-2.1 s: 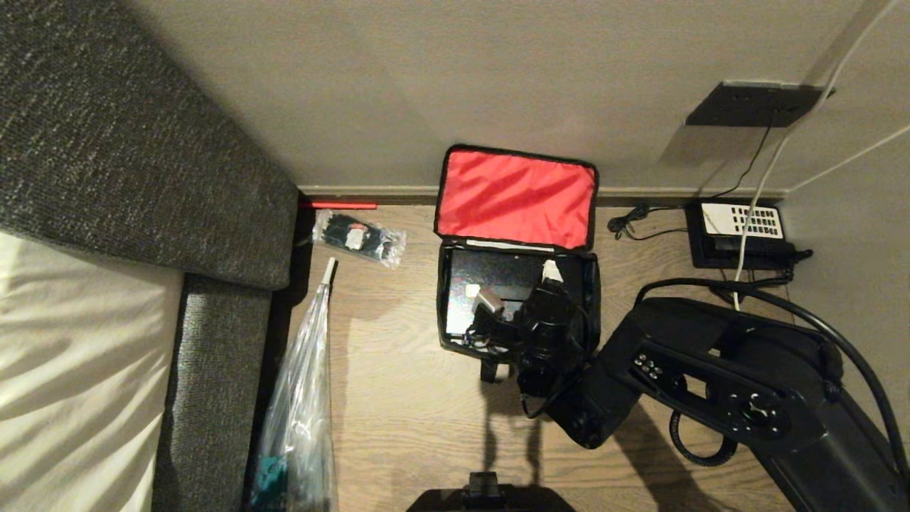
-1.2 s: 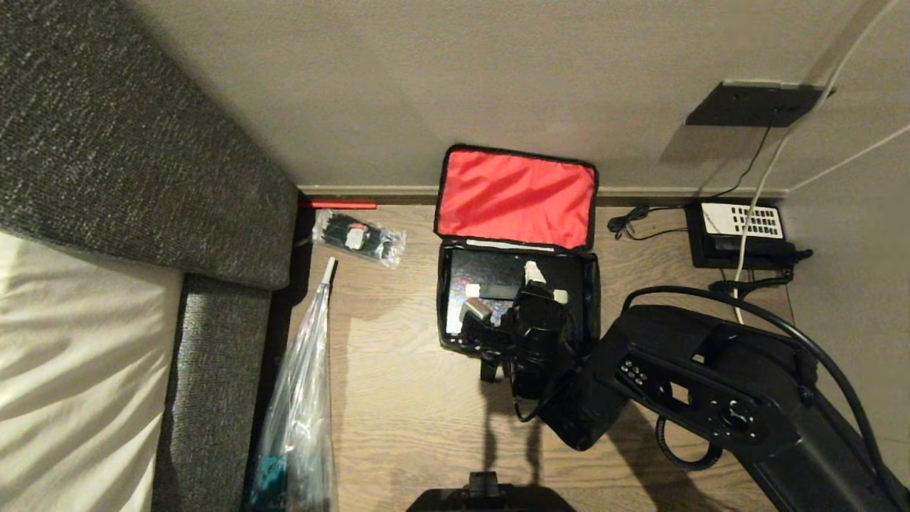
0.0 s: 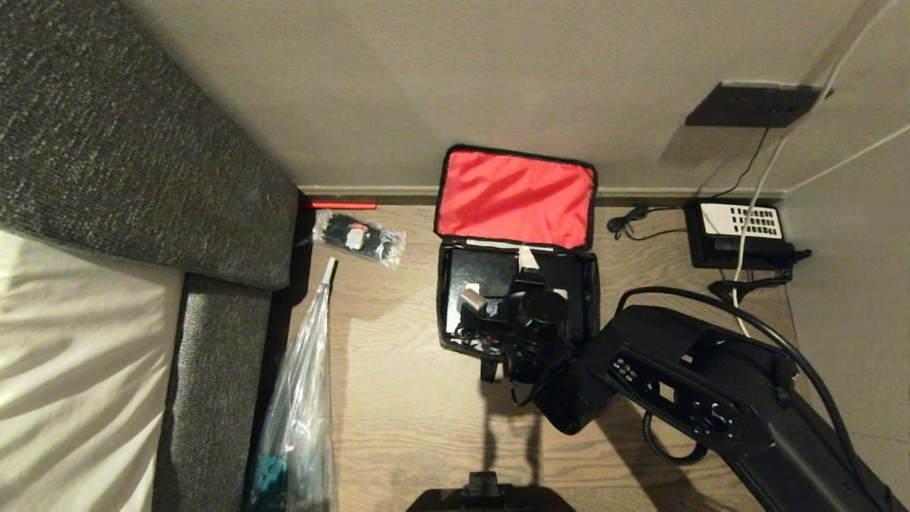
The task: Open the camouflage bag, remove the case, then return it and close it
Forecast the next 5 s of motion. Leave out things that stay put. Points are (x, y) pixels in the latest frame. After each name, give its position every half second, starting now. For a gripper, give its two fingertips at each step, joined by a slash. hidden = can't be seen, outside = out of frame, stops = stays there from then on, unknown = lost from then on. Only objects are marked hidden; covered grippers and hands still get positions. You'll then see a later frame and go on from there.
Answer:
black case with handle: (516, 299) (516, 297) (515, 295) (515, 294) (518, 292) (516, 287) (508, 282) (501, 277) (501, 270) (504, 262) (507, 254)
camouflage bag with red-lined lid: (518, 253) (517, 253) (516, 252) (516, 252) (521, 250) (519, 246) (512, 242) stops
robot's right gripper: (510, 294)/(521, 253) (512, 287)/(523, 247) (514, 288)/(525, 248) (515, 285)/(524, 255) (519, 275)/(520, 272) (519, 266)/(520, 263) (516, 247)/(517, 242) (494, 247)/(495, 242) (494, 237)/(495, 232) (492, 228)/(493, 223) (500, 212)/(501, 206)

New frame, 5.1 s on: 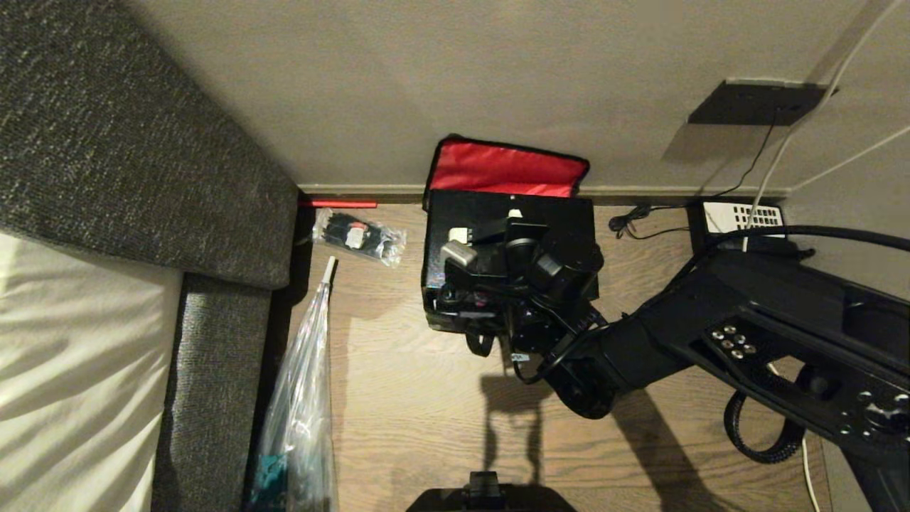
black case with handle: (508, 253) (515, 248) (527, 245) (552, 242) (583, 241) (616, 241) (648, 239) (671, 237) (691, 236) (704, 237) (705, 240)
robot's right gripper: (502, 210)/(503, 205) (505, 203)/(505, 197) (515, 197)/(516, 191) (547, 190)/(548, 183) (588, 182)/(590, 175) (628, 185)/(631, 178) (664, 185)/(666, 179) (693, 185)/(696, 179) (722, 181)/(725, 175) (746, 183)/(750, 177) (759, 187)/(763, 181)

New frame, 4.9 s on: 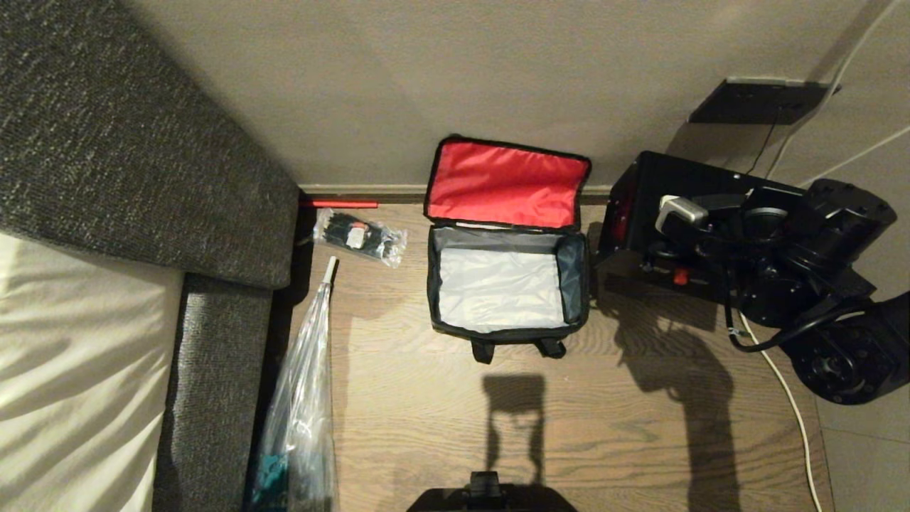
black case with handle: (707, 239) (700, 244) (690, 258) (681, 272) (674, 283) (671, 289) (667, 295) stops
robot's right gripper: (757, 185)/(761, 179) (754, 196)/(758, 190) (737, 214)/(741, 208) (723, 232)/(726, 227) (710, 251)/(712, 246) (699, 265)/(702, 260) (688, 289)/(702, 264) (690, 309)/(706, 279) (781, 317)/(783, 316) outside outside

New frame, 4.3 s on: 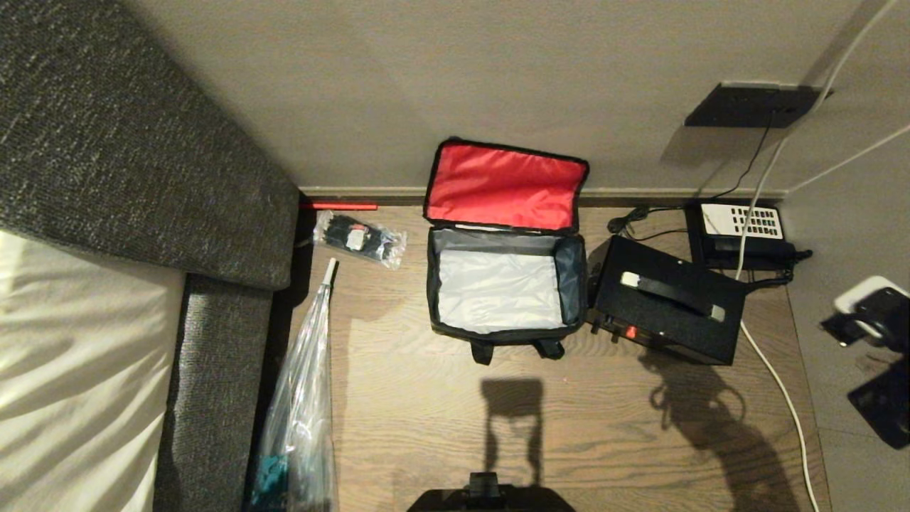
black case with handle: (665, 299) (665, 299) (665, 299) (665, 299) (665, 299) (662, 305) (655, 314) stops
camouflage bag with red-lined lid: (506, 243) (506, 243) (506, 243) (506, 243) (506, 243) (505, 250) (503, 262) stops
robot's right gripper: (862, 354)/(864, 353) outside outside outside outside outside outside outside outside (825, 358)/(827, 357) (678, 308)/(697, 299)

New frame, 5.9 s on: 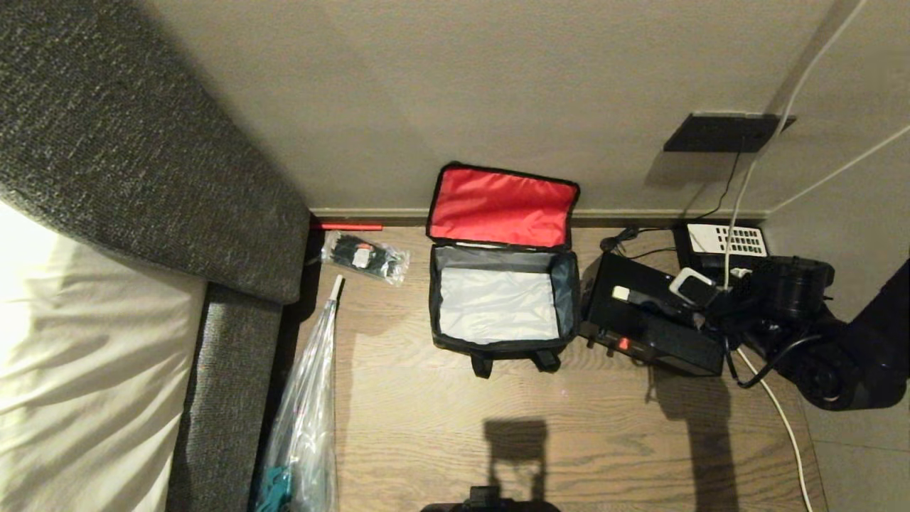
robot's right gripper: (696, 314)/(729, 270) (690, 326)/(723, 282) (670, 325)/(702, 282) (663, 322)/(694, 281) (663, 313)/(694, 273) (656, 307)/(689, 269) (653, 309)/(684, 272) (650, 307)/(682, 270) (657, 304)/(672, 285) (663, 295)/(666, 291) (670, 270)/(673, 267)

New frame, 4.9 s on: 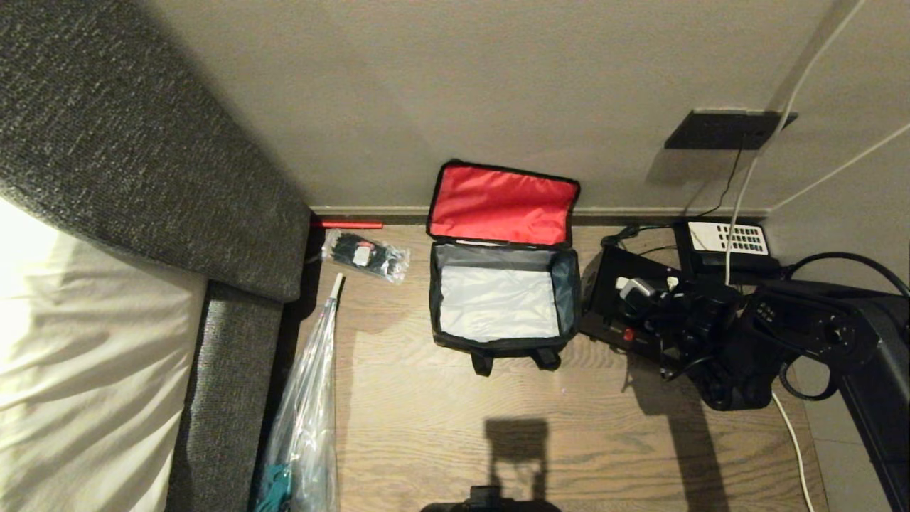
black case with handle: (657, 306) (666, 283) (675, 260) (683, 238) (674, 226) (649, 227) (608, 234) (571, 251) (541, 270) (515, 273) (510, 280)
robot's right gripper: (667, 278)/(670, 275) (680, 242)/(683, 239) (699, 216)/(702, 212) (719, 180)/(723, 175) (699, 164)/(703, 159) (662, 165)/(666, 160) (623, 175)/(626, 170) (577, 199)/(579, 194) (541, 221)/(543, 215) (513, 227)/(514, 222) (504, 236)/(506, 232)

